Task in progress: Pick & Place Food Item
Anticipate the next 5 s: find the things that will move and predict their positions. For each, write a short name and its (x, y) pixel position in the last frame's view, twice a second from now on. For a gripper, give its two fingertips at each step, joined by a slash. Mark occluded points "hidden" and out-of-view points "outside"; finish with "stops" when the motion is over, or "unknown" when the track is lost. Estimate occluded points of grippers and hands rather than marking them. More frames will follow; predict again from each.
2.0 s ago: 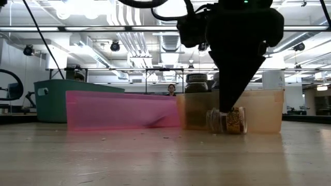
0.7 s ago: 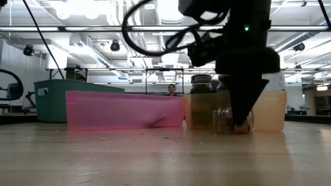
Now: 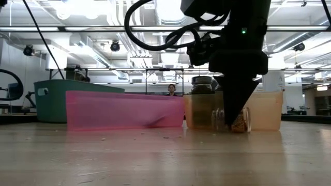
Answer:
small glass jar with orange label: (231, 120) (239, 121) (246, 122) (251, 122) (252, 123) (271, 128) (231, 128) (235, 127) (240, 127) (232, 112) (192, 38)
tall seasoning jar with white label: (227, 102) (234, 108) (241, 113) (245, 117) (245, 117) (245, 117) hidden hidden hidden hidden (245, 117)
robot's left gripper: outside outside outside outside outside outside outside (81, 11)/outside (77, 10)/outside (83, 10)/outside outside
robot's right gripper: (235, 137)/(237, 131) (239, 138)/(240, 132) (257, 143)/(257, 136) (246, 134)/(245, 129) (251, 135)/(253, 130) (260, 126)/(261, 128) (224, 128)/(227, 130) (224, 131)/(227, 133) (226, 147)/(231, 144) (219, 154)/(228, 151) (163, 42)/(176, 58)

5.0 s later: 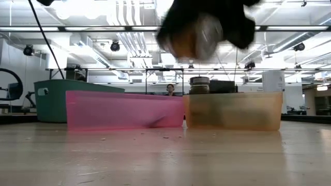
robot's right gripper: (163, 42)/(176, 58) outside outside outside outside outside outside outside outside outside outside

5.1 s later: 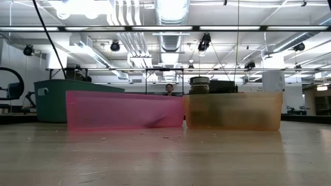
robot's left gripper: outside outside outside outside outside outside outside outside outside outside (104, 10)/outside
robot's right gripper: outside outside outside outside outside outside outside outside outside outside (179, 25)/(186, 33)

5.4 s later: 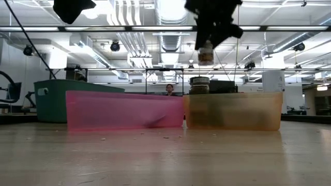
small glass jar with orange label: (206, 53) (211, 84) (220, 95) (233, 92) (244, 97) (246, 111) (247, 114) (247, 114) (247, 114) (247, 114) hidden
translucent orange bin: (234, 111) (234, 111) (234, 111) (234, 111) (234, 111) (234, 111) (234, 111) (234, 111) (234, 111) (234, 111) (241, 111)
robot's left gripper: (96, 7)/outside (103, 12)/outside (108, 23)/(99, 4) (107, 26)/(97, 7) (107, 27)/(97, 8) (107, 27)/(97, 7) (106, 27)/(97, 7) (106, 26)/(96, 6) (106, 27)/(96, 6) (105, 29)/(95, 9) (105, 30)/(95, 10)
robot's right gripper: (197, 49)/(204, 52) (201, 85)/(208, 87) (201, 87)/(208, 88) (225, 86)/(233, 87) (236, 93)/(244, 94) (240, 111)/(249, 110) (236, 112)/(249, 112) (236, 98)/(250, 98) (256, 80)/(258, 83) (266, 107)/(261, 105) (274, 124)/(266, 119)

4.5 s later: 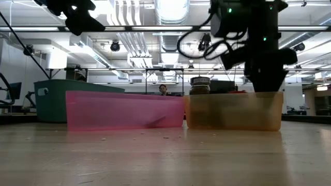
tall seasoning jar with white label: (245, 117) (250, 117) (249, 107) (251, 73) (229, 35) (201, 29) (191, 27) (181, 24) (172, 21) (164, 15) (156, 9)
translucent orange bin: (234, 111) (241, 111) stops
robot's left gripper: (105, 29)/(95, 9) (105, 30)/(95, 10) (105, 30)/(95, 9) (111, 13)/outside (127, 20)/outside (159, 32)/outside (172, 41)/(176, 3) (169, 36)/(171, 0) (167, 31)/(167, 8) (157, 39)/(155, 24) (152, 18)/(146, 9)
robot's right gripper: (266, 107)/(261, 105) (274, 124)/(266, 119) (271, 108)/(264, 106) (276, 76)/(267, 76) (251, 44)/(242, 41) (223, 39)/(213, 34) (210, 33)/(200, 27) (195, 32)/(187, 26) (194, 29)/(187, 23) (189, 1)/(190, 3) outside

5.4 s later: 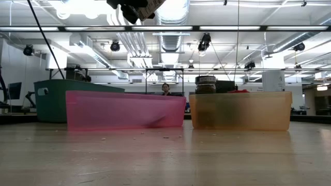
tall seasoning jar with white label: (150, 4) (146, 2) (143, 1) (150, 2) (183, 18) (232, 42) (257, 77) (262, 95) (262, 100) stops
robot's left gripper: (152, 15)/(146, 6) (152, 4)/outside (152, 0)/outside (153, 3)/outside outside outside (107, 2)/outside (108, 2)/outside (107, 4)/outside (105, 4)/outside (96, 4)/outside
robot's right gripper: outside outside outside outside (203, 1)/(209, 6) (235, 30)/(237, 35) (267, 68)/(267, 67) (261, 86)/(261, 87) (262, 89)/(262, 89) (265, 88)/(266, 89) (237, 65)/(243, 68)

